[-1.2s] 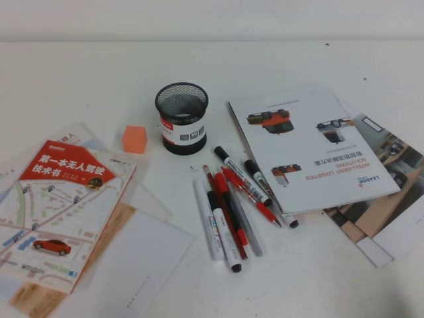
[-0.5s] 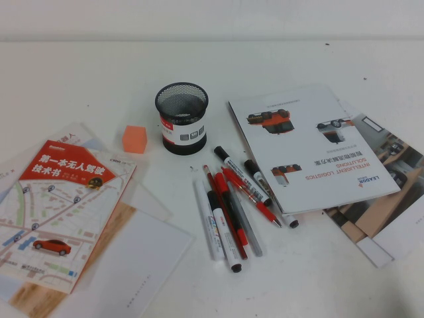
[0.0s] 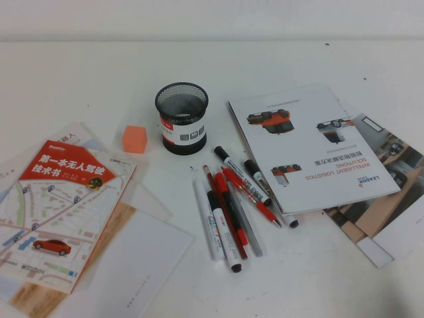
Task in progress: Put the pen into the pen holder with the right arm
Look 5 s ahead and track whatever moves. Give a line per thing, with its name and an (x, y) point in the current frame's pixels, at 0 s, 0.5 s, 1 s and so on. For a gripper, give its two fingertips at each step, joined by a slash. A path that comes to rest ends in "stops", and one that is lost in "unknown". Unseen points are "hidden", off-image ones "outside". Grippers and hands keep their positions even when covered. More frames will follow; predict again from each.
white marker with black cap: (224, 231) (224, 231) (224, 231) (224, 231) (224, 231) (224, 231) (224, 231) (224, 231) (224, 231) (228, 230) (238, 227)
red pencil with eraser: (225, 212) (225, 212) (225, 212) (225, 212) (225, 212) (225, 212) (225, 212) (225, 212) (225, 212) (228, 211) (234, 209)
gray translucent pen: (243, 217) (243, 217) (243, 217) (243, 217) (243, 217) (243, 217) (243, 217) (243, 217) (243, 217) (246, 217) (252, 215)
robot's right gripper: outside outside outside outside outside outside (323, 189)/(323, 189) (223, 205)/(233, 200) (190, 216)/(207, 208) (196, 215)/(213, 207) (206, 210)/(213, 207)

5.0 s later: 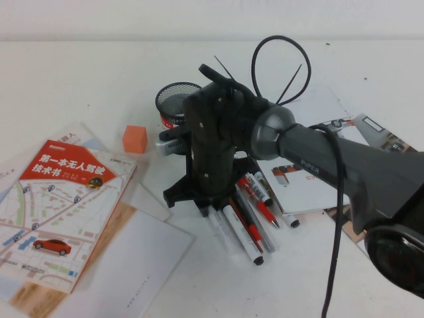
white pen: (216, 218) (167, 136) (147, 76) (163, 67) (172, 97) (181, 106) (190, 115) stops
robot's right gripper: (206, 210)/(213, 207) (151, 134)/(160, 131) (124, 45)/(133, 42) (164, 54)/(172, 52) (160, 57)/(182, 49) (198, 23)/(198, 23) (263, 127)/(263, 127) (383, 178)/(383, 178) outside outside outside

